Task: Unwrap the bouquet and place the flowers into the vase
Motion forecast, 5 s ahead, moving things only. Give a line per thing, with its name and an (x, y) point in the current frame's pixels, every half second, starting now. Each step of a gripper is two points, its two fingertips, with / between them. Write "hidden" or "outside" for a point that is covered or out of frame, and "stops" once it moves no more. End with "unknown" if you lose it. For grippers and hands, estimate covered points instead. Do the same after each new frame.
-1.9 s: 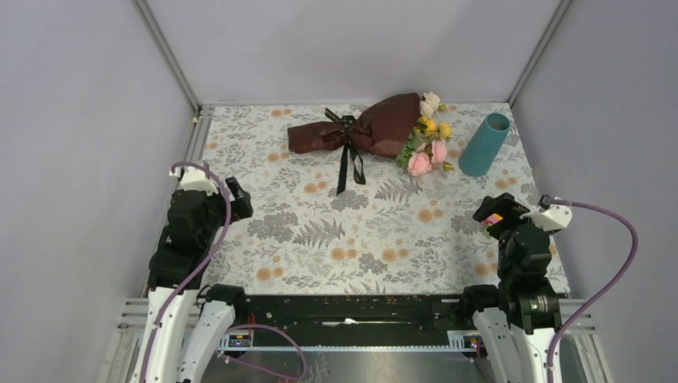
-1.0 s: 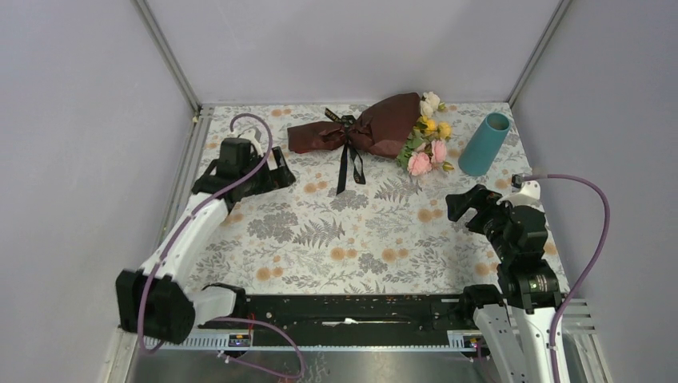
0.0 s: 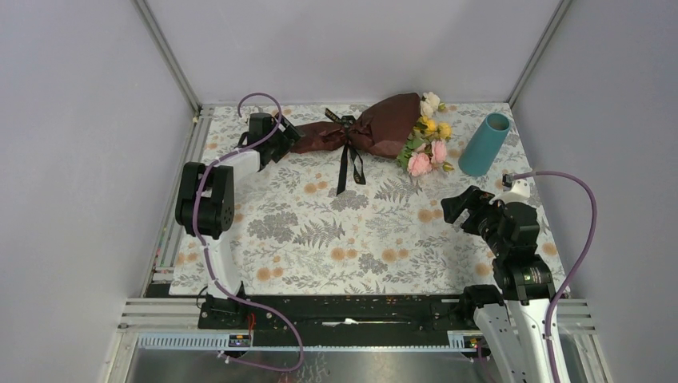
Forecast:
flower bouquet in maroon wrapping: (381, 131) (376, 140) (371, 149) (366, 159) (361, 170) (358, 178) stops
black ribbon: (347, 146) (344, 159) (341, 171) (339, 185) (338, 201) (337, 212) stops
robot's left gripper: (287, 149)/(302, 134) (292, 150)/(298, 143) (290, 167)/(291, 166) (287, 206)/(288, 206) (291, 239)/(292, 238) (278, 238)/(299, 231) (297, 190)/(324, 198) (326, 177)/(346, 193) (326, 189)/(345, 205) (324, 192)/(341, 205) (328, 196)/(335, 202)
robot's right gripper: (443, 200)/(468, 207) (443, 200)/(467, 207) (443, 201)/(467, 208) (445, 207)/(470, 215) (446, 209)/(470, 217) (453, 207)/(480, 215) (446, 210)/(474, 216) (442, 214)/(470, 217) stops

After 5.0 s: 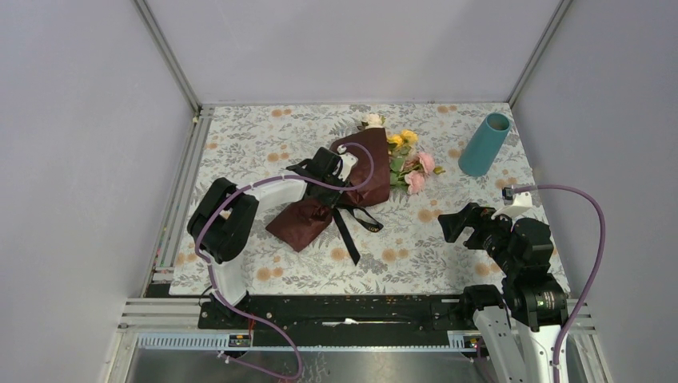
flower bouquet in maroon wrapping: (356, 179) (355, 181) (361, 180) (367, 162) (372, 150) (372, 145) (373, 140) (374, 140) (377, 140) (376, 147) (357, 168)
black ribbon: (337, 212) (345, 220) (360, 216) (367, 206) (367, 203) (366, 202) (362, 200) (364, 197) (367, 195) (369, 197) (360, 202)
robot's left gripper: (328, 197)/(335, 201) (334, 202)/(339, 205) (348, 201)/(353, 201) (353, 189)/(356, 189) (353, 187)/(355, 188) (353, 186)/(355, 187) (353, 182)/(354, 182) (353, 180)/(354, 181) (344, 186)/(356, 190) (321, 181)/(341, 191) (258, 166)/(287, 168)
robot's right gripper: (440, 215)/(467, 217) (428, 220)/(452, 217) (412, 208)/(424, 207) (385, 206)/(394, 207) (363, 190)/(372, 189) (348, 181)/(358, 180) (338, 172)/(348, 171) (339, 166)/(345, 165) (346, 170)/(350, 169) (361, 171)/(366, 170) (359, 171)/(364, 170)

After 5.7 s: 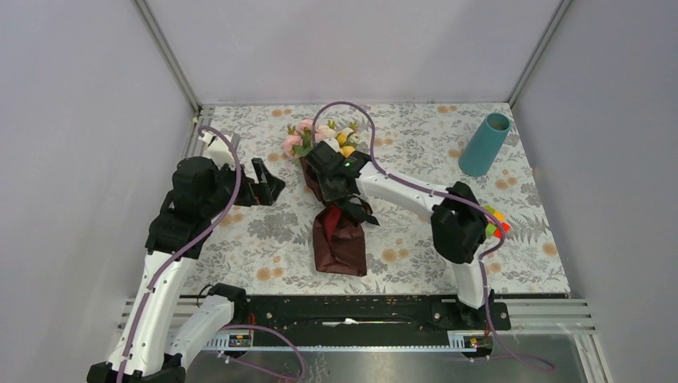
black ribbon: (349, 210) (345, 214) (341, 218) (338, 221) (340, 223) (336, 223) (329, 224) stops
robot's right gripper: (330, 196)/(334, 195) (321, 208)/(343, 200) (328, 209)/(352, 200) (340, 234)/(354, 230) (338, 226)/(339, 225) (297, 223)/(301, 222) (322, 219)/(344, 210) (372, 243)/(393, 234) (365, 237)/(382, 228) (361, 238)/(372, 231) (369, 234)/(369, 234)

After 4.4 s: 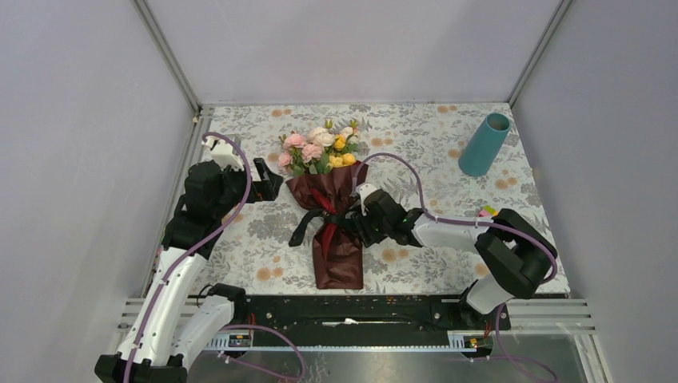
robot's left gripper: (251, 177)/(281, 177) (252, 177)/(282, 177) (278, 179)/(302, 185) (315, 215)/(336, 236) (323, 215)/(343, 241) (338, 217)/(354, 242) (346, 223)/(354, 236) (354, 235)/(355, 235) (345, 230)/(345, 230) (322, 220)/(322, 220) (322, 226)/(322, 226)
robot's right gripper: (360, 238)/(372, 230) (369, 234)/(369, 234) (363, 235)/(363, 235) (355, 243)/(355, 243) (354, 246)/(354, 246) (353, 247)/(353, 247) (352, 248)/(352, 248) (352, 248)/(352, 248) (357, 239)/(369, 237) (368, 222)/(386, 222) (367, 214)/(380, 215)

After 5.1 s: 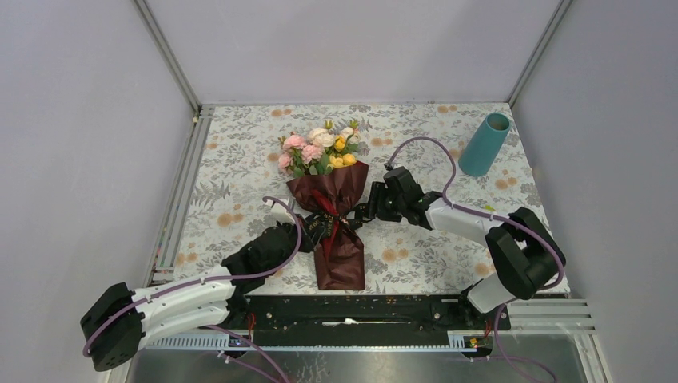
robot's left gripper: (323, 226)/(323, 226) (322, 228)/(322, 228) (321, 226)/(322, 226) (316, 228)/(316, 228) (315, 226)/(316, 226) (314, 226)/(314, 226) (313, 228)/(314, 228) (313, 229)/(313, 229) (313, 229)/(314, 229) (313, 229)/(313, 229) (306, 231)/(307, 231)
robot's right gripper: (365, 213)/(378, 215) (363, 216)/(370, 217) (366, 218)/(366, 218) (345, 213)/(345, 213) (313, 219)/(313, 219) (327, 209)/(347, 202) (350, 205)/(365, 203) (334, 213)/(345, 210) (337, 215)/(346, 211) (340, 214)/(342, 214) (344, 210)/(344, 210)

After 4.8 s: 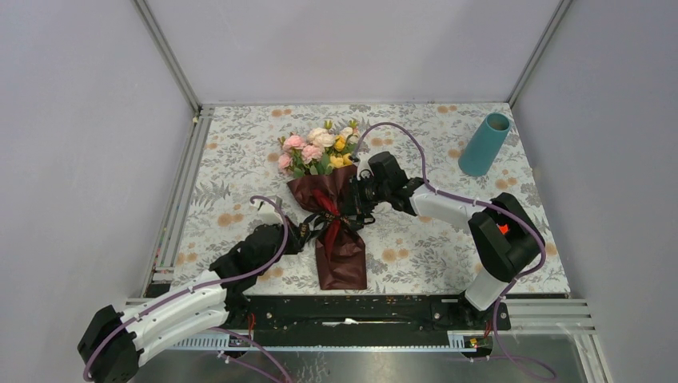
robot's left gripper: (308, 230)/(308, 230) (304, 229)/(304, 229) (297, 223)/(298, 223) stops
robot's right gripper: (343, 209)/(343, 209) (348, 206)/(355, 204) (360, 211)/(375, 209) (349, 206)/(364, 213) (347, 211)/(361, 221) (349, 208)/(351, 210) (352, 203)/(352, 203) (356, 211)/(360, 214) (347, 211)/(356, 220) (345, 209)/(349, 214) (347, 203)/(347, 203)

